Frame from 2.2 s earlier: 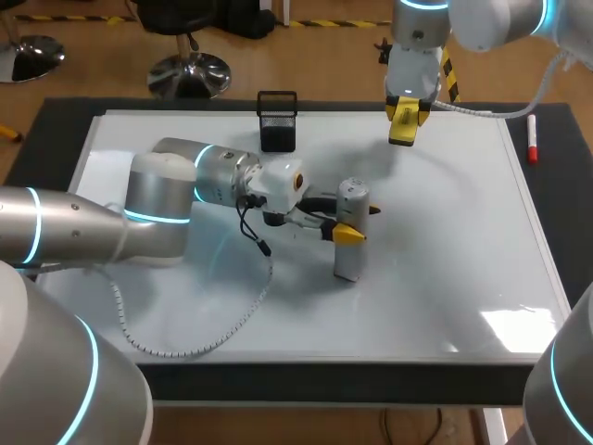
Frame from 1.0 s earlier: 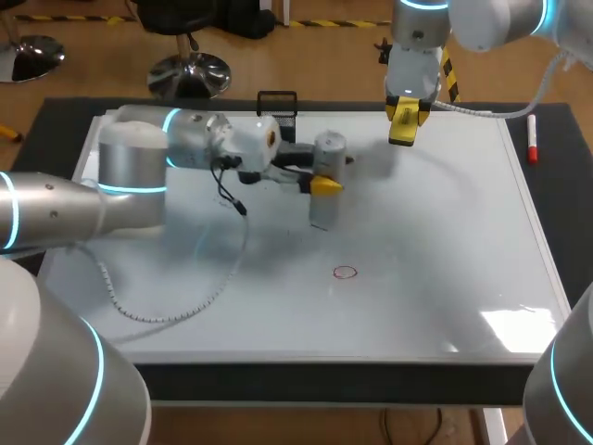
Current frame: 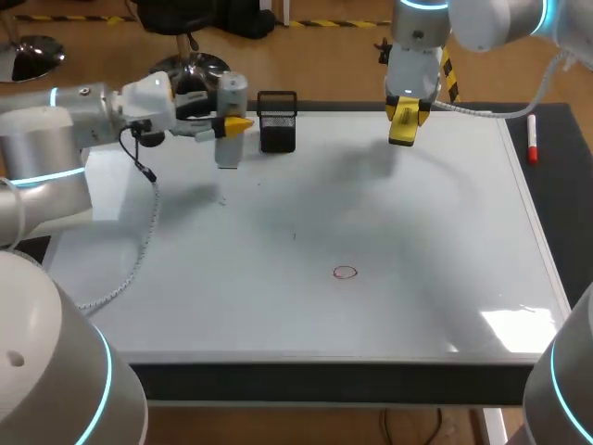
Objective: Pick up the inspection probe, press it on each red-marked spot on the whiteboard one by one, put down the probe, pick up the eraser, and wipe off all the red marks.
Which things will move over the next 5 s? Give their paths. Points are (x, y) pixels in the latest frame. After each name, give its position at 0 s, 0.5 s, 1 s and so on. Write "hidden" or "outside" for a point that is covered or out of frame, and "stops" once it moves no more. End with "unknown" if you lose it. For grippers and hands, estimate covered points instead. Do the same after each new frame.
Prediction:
gray inspection probe: (231, 121) (206, 111) (196, 109) stops
yellow whiteboard eraser: (405, 121) (405, 121) (405, 121) (405, 121) (401, 124) (379, 139) (357, 158) (346, 182) (325, 214) (323, 239) (323, 259)
robot's left gripper: (240, 106) (214, 96) (204, 93) stops
robot's right gripper: (408, 118) (408, 118) (408, 118) (408, 118) (405, 120) (381, 132) (356, 151) (346, 175) (325, 207) (321, 232) (321, 254)

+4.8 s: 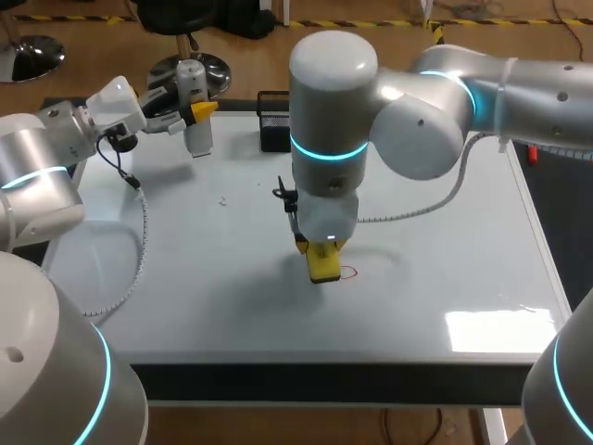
yellow whiteboard eraser: (322, 254) (323, 267) (325, 277) (328, 282) (330, 283) (335, 283) (353, 283) (366, 284) (367, 266) (375, 239) (391, 191)
robot's right gripper: (321, 247) (323, 259) (325, 269) (328, 274) (329, 275) (335, 276) (354, 277) (369, 281) (366, 271) (376, 236) (392, 182)

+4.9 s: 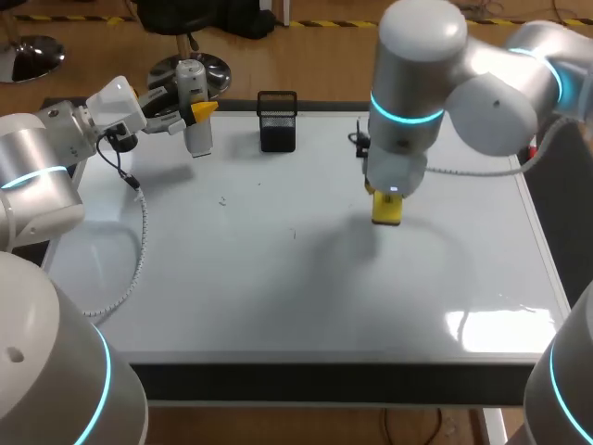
yellow whiteboard eraser: (388, 198) (401, 159) (412, 134) (408, 119) (388, 112) (365, 114) (352, 127) (352, 133) stops
robot's right gripper: (390, 192) (403, 153) (416, 127) (410, 114) (388, 104) (365, 110) (352, 124) (352, 131) (354, 134) (355, 134) (355, 130)

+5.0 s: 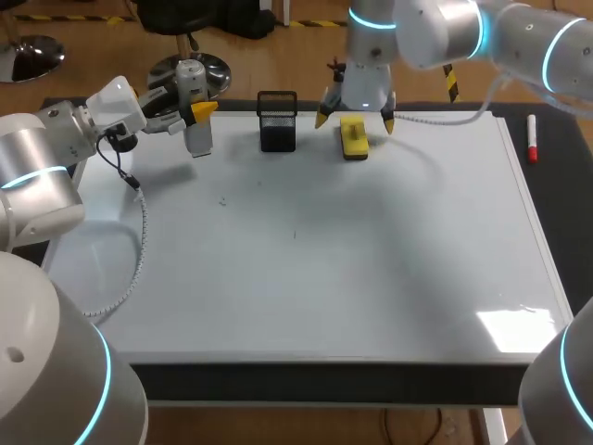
gray inspection probe: (195, 108) (195, 108) (195, 108) (195, 108) (195, 108) (195, 108) (195, 108) (195, 108) (203, 95) (221, 72) (242, 57)
robot's left gripper: (202, 92) (202, 92) (202, 92) (202, 92) (202, 92) (202, 92) (202, 92) (202, 92) (210, 82) (227, 55) (247, 38)
robot's right gripper: (355, 130) (374, 110) (394, 82) (417, 72) (432, 60) (449, 50) (453, 41) stops

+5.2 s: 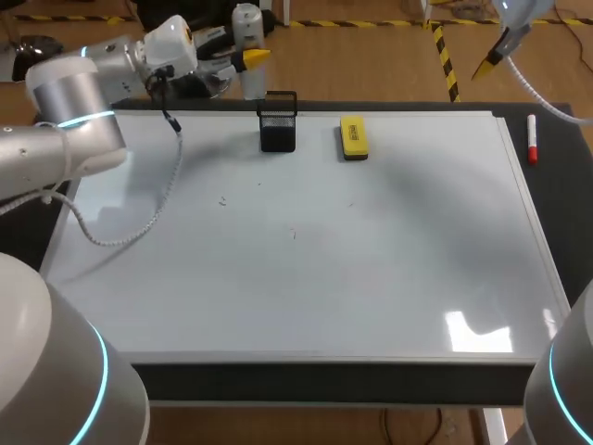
gray inspection probe: (250, 52) (267, 53) (270, 61) (274, 68) (277, 76) (277, 84) (277, 92) (277, 98) stops
robot's left gripper: (259, 37) (275, 39) (281, 47) (284, 53) (286, 63) (287, 72) (287, 80) (286, 84) (288, 82) (287, 74) (270, 60)

